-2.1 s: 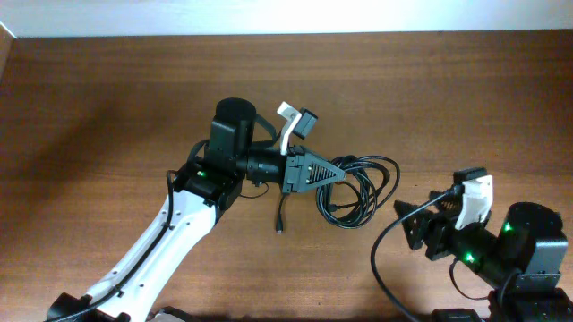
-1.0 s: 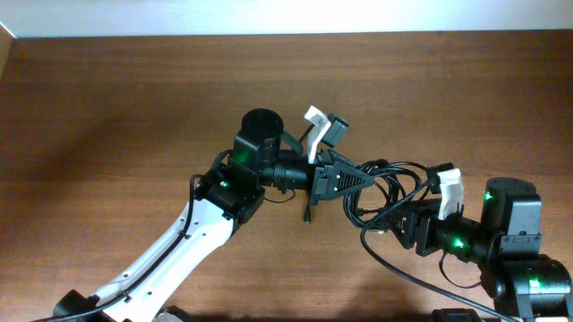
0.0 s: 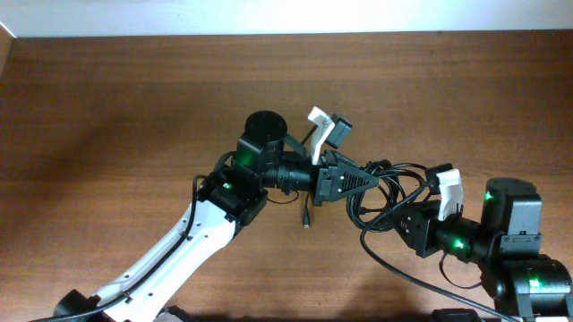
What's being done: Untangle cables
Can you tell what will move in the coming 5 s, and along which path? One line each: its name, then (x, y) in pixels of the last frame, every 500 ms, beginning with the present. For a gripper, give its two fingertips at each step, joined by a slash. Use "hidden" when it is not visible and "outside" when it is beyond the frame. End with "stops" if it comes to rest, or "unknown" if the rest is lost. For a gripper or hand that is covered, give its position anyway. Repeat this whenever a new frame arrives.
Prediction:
black cable bundle: (382, 194) (382, 195) (378, 196) (375, 194) (370, 189) (361, 179) (365, 176) (349, 179) (342, 176) (357, 150) (364, 152)
robot's left gripper: (375, 180)/(376, 182) (380, 183)/(381, 186) (367, 179)/(369, 181) (357, 180)/(359, 180) (351, 172)/(352, 172) (342, 162)/(343, 162) (351, 158)/(352, 158) (342, 162)/(344, 162) (319, 159)/(321, 158) (345, 136)/(346, 137) (337, 133)/(338, 135)
robot's right gripper: (383, 211)/(391, 208) (382, 208)/(389, 206) (386, 208)/(387, 208) (390, 207)/(390, 206) (389, 201)/(389, 201) (399, 184)/(408, 181) (386, 186)/(393, 183) (388, 187)/(388, 187) (394, 201)/(394, 201) (394, 212)/(395, 212) (394, 199)/(413, 195)

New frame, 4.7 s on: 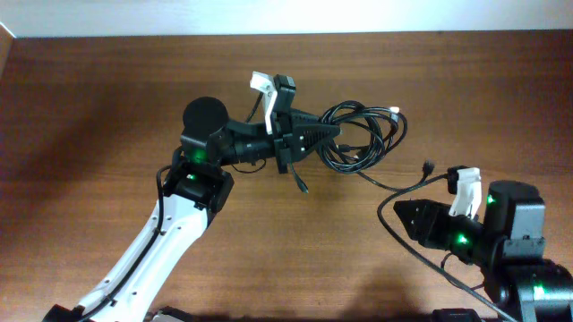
black cable bundle: (360, 140) (367, 160) (373, 168) (378, 171) (381, 171) (376, 162) (373, 158) (380, 162) (383, 161) (382, 165) (378, 169)
robot's left gripper: (337, 127)/(338, 129) (349, 147)/(350, 149) (367, 165)/(367, 167) (373, 163)/(373, 165) (366, 151)/(367, 152) (359, 142)/(361, 143) (357, 137)/(358, 138) (364, 146)/(366, 147) (370, 145)/(371, 146) (370, 149)/(371, 150) (369, 157)/(370, 159)
robot's right gripper: (396, 205)/(412, 208) (390, 194)/(409, 186) (402, 187)/(414, 183) (406, 186)/(406, 186) (404, 197)/(404, 197) (404, 201)/(408, 200) (394, 199)/(401, 196) (386, 188)/(398, 185) (388, 187)/(400, 185) (389, 186)/(401, 184) (390, 180)/(403, 178)

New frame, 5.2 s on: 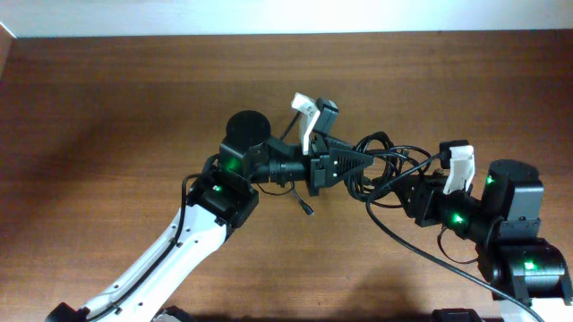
black cable bundle: (379, 170) (382, 177) (360, 161) (323, 137) (305, 143) (320, 168) (335, 195) (347, 209) (362, 217) (372, 218) (378, 216)
robot's left gripper: (370, 158)/(371, 160) (376, 171)/(376, 174) (345, 148)/(345, 150) (305, 123)/(305, 124) (273, 114)/(273, 116) (305, 143)/(305, 144) (338, 200)/(338, 202) (350, 225)/(350, 227) (363, 232)/(363, 235) (372, 233)/(371, 235) (376, 194)/(374, 244)
robot's right gripper: (392, 180)/(405, 178) (394, 179)/(407, 178) (397, 183)/(410, 183) (400, 184)/(414, 185) (397, 184)/(414, 185) (380, 191)/(403, 186) (378, 203)/(402, 190) (375, 211)/(402, 186) (373, 216)/(389, 193) (371, 213)/(386, 189) (383, 190)/(383, 190)

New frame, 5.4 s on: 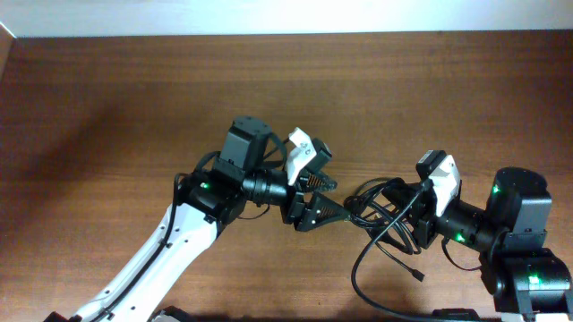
black cable bundle: (383, 214) (381, 213) (372, 198) (354, 182) (329, 163) (328, 164) (354, 166) (371, 168) (373, 168) (368, 168) (366, 169)
robot's left gripper: (337, 186)/(348, 213) (350, 210)/(350, 210) (344, 190)/(344, 190) (325, 173)/(326, 173) (299, 158)/(299, 157) (294, 154)/(294, 154) (325, 154)/(326, 154) (350, 163)/(350, 163) (340, 160)/(341, 161) (354, 167)/(354, 167) (375, 181)/(376, 182)
robot's right gripper: (385, 189)/(385, 189) (383, 191)/(383, 191) (383, 192)/(383, 192) (381, 197)/(381, 197) (378, 205)/(378, 205) (365, 217)/(387, 196) (361, 189)/(379, 187) (375, 170)/(395, 180) (376, 173)/(395, 189) (377, 166)/(390, 186) (394, 172)/(395, 173)

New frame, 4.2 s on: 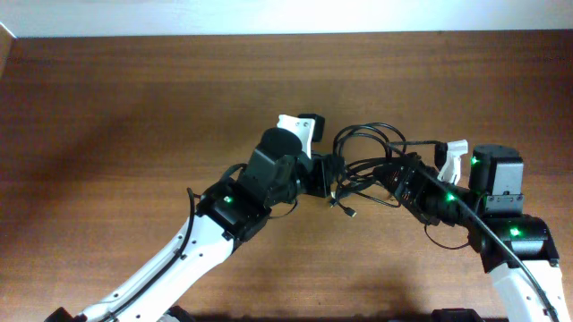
black cable bundle: (370, 167) (367, 169) (365, 170) (347, 169) (326, 167) (324, 172) (312, 151) (364, 152) (379, 151) (374, 156) (359, 157)
robot's left gripper: (340, 160)/(341, 160) (368, 175)/(368, 175) (374, 180)/(375, 180) (313, 180)/(313, 180) (265, 175)/(265, 175) (264, 167)/(265, 166) (275, 140)/(275, 140) (337, 144)/(337, 144) (348, 145)/(348, 145) (334, 141)/(334, 141) (336, 136)/(336, 136)
robot's right gripper: (375, 172)/(392, 190) (381, 165)/(394, 184) (392, 172)/(392, 172) (379, 156)/(379, 156) (389, 148)/(389, 148) (431, 180)/(432, 181) (419, 183)/(430, 211) (403, 167)/(406, 199) (394, 185)/(394, 188) (386, 163)/(400, 180) (374, 188)/(390, 170)

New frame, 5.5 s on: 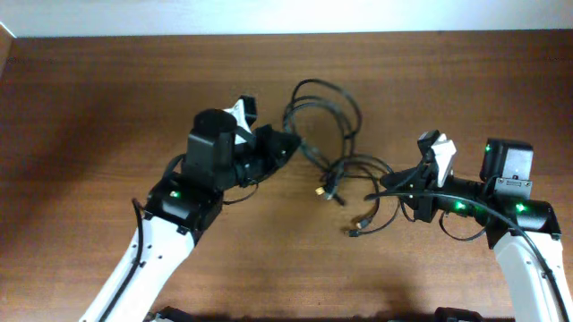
black cable bundle: (338, 156) (309, 175) (329, 168) (340, 165) stops
robot's left gripper: (301, 138)/(301, 138) (233, 173)/(233, 173) (249, 137)/(273, 109) (214, 175)/(252, 153) (202, 179)/(244, 164) (185, 155)/(234, 159) stops
robot's right gripper: (382, 180)/(382, 180) (396, 155)/(396, 155) (399, 163)/(399, 163) (388, 171)/(416, 184) (387, 183)/(416, 200) (343, 176)/(377, 184) (322, 160)/(353, 168) (311, 156)/(343, 165) (312, 159)/(339, 167) (316, 156)/(346, 165) (314, 155)/(344, 164)

